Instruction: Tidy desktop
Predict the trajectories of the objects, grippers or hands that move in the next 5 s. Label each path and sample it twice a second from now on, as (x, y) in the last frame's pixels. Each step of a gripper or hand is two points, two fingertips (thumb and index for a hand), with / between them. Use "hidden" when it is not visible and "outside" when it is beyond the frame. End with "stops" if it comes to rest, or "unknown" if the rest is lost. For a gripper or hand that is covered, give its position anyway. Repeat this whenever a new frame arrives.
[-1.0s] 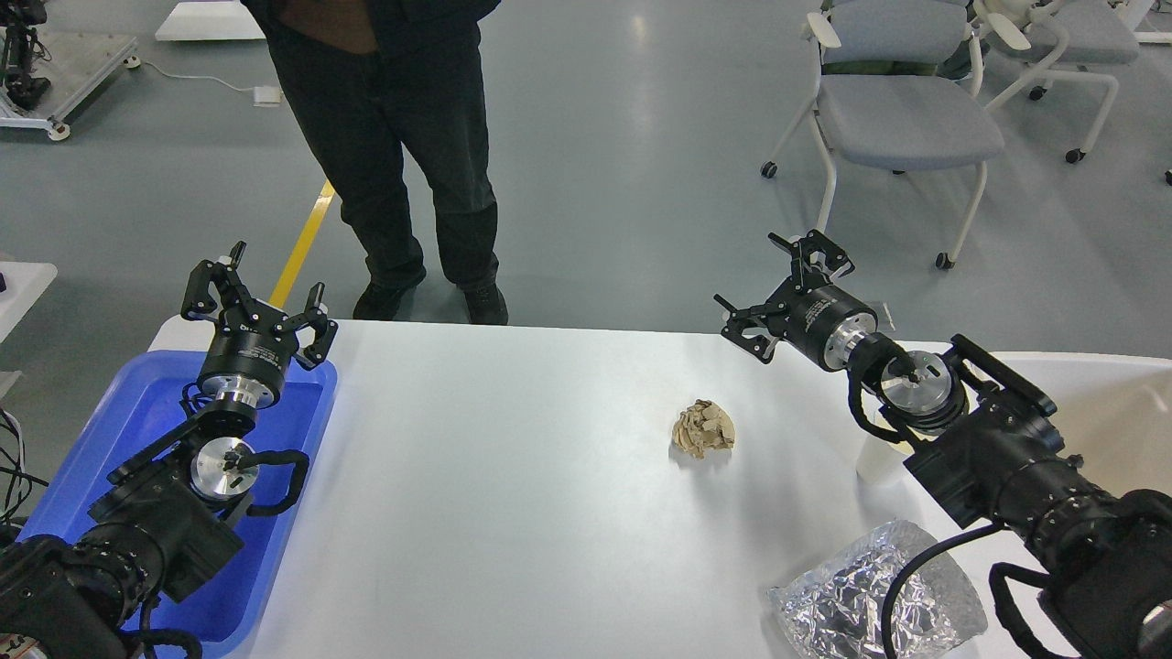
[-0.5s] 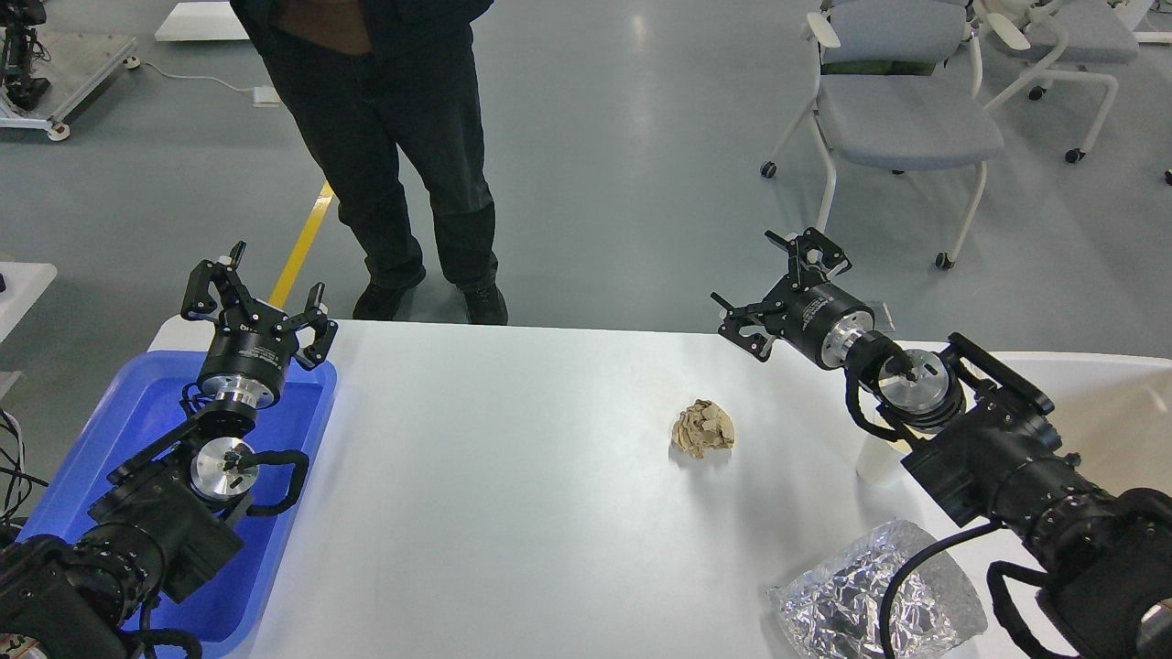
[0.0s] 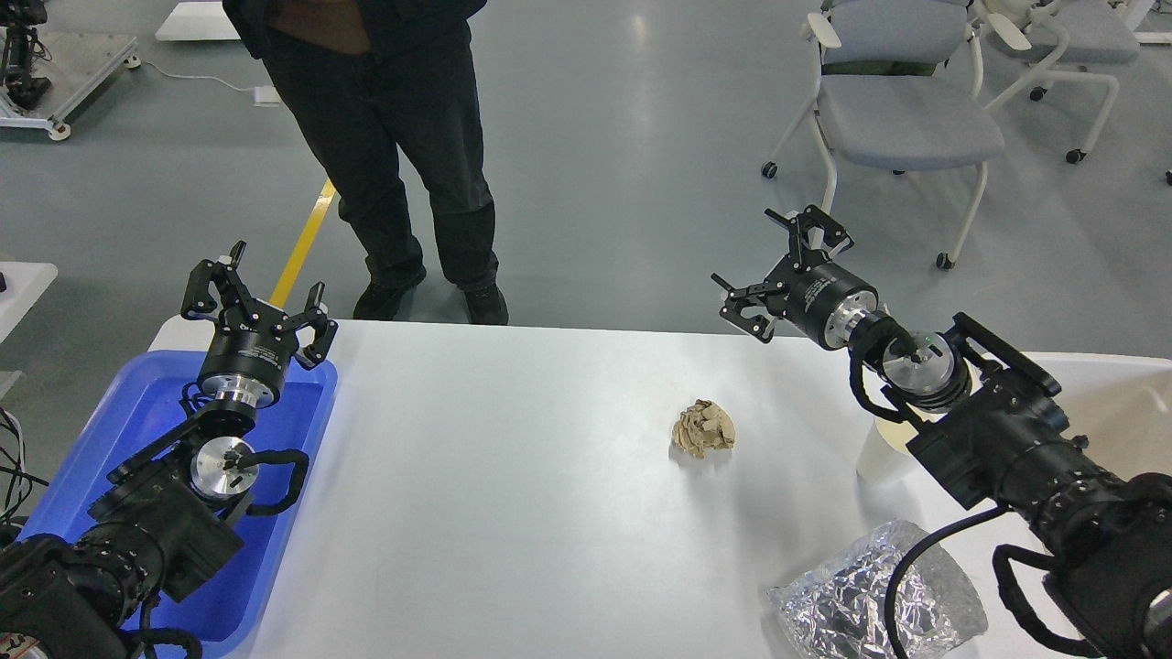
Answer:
white paper cup: (899, 443) (899, 443) (899, 443) (899, 443) (899, 443) (899, 443) (897, 441) (897, 441) (904, 448) (913, 431) (945, 352)
human hand on the right: outside outside outside outside outside (460, 26)/(465, 37) (458, 14)/(462, 23) (449, 26)/(455, 34) (438, 8)/(447, 12) (457, 21)/(468, 25) outside
robot's right gripper: (776, 216)/(725, 272) (815, 169)/(771, 238) (861, 198)/(839, 272) (918, 246)/(934, 310) (939, 329)/(986, 370) (918, 369)/(972, 398) (902, 394)/(957, 419) (895, 408)/(937, 427) (920, 429)/(931, 433) (929, 423)/(929, 423) (953, 353)/(953, 353)

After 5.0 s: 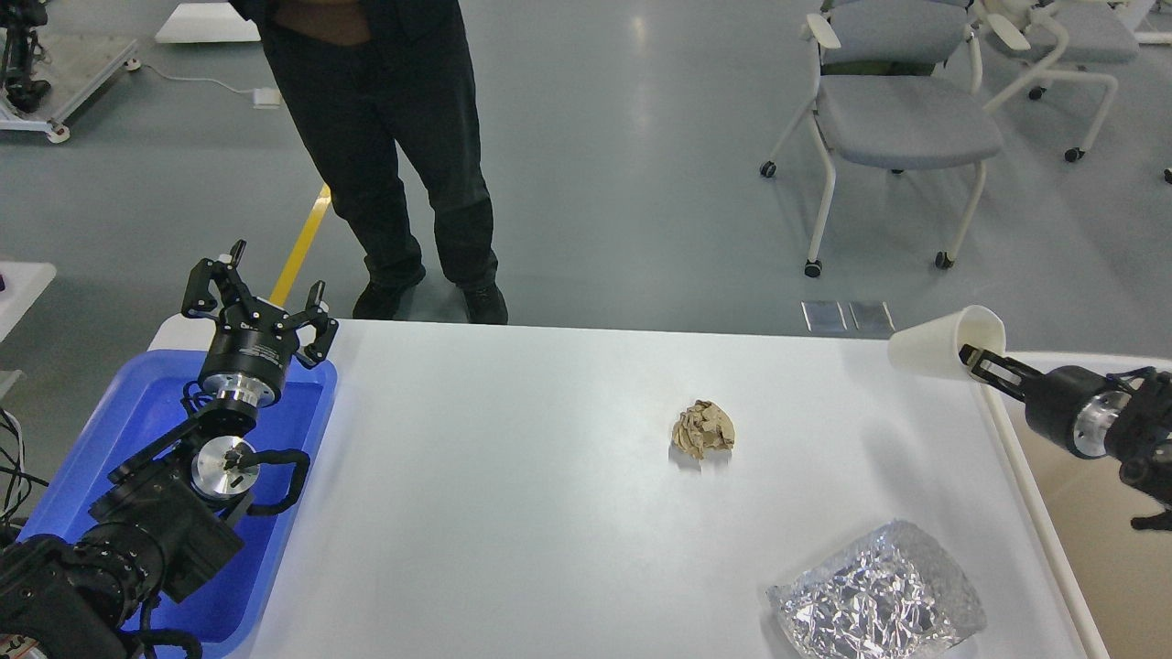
white paper cup: (949, 344) (1018, 242) (1120, 240) (1168, 308) (1167, 394) (1147, 464) (1077, 506) hidden hidden hidden hidden
human hand on the left: outside outside outside (220, 5)/(233, 20) (231, 16)/(247, 33) outside outside outside outside (284, 0)/(293, 11) outside
human hand on the right: outside outside outside (452, 11)/(441, 27) (465, 4)/(468, 9) outside outside outside (471, 9)/(474, 15) outside outside
robot's right gripper: (958, 343)/(958, 343) (1035, 228)/(1035, 228) (1154, 230)/(1154, 230) outside outside outside outside/(1159, 552) (1170, 468)/(1149, 536) (1161, 371)/(1124, 436) (1095, 255)/(1031, 313) (1005, 205)/(936, 260)

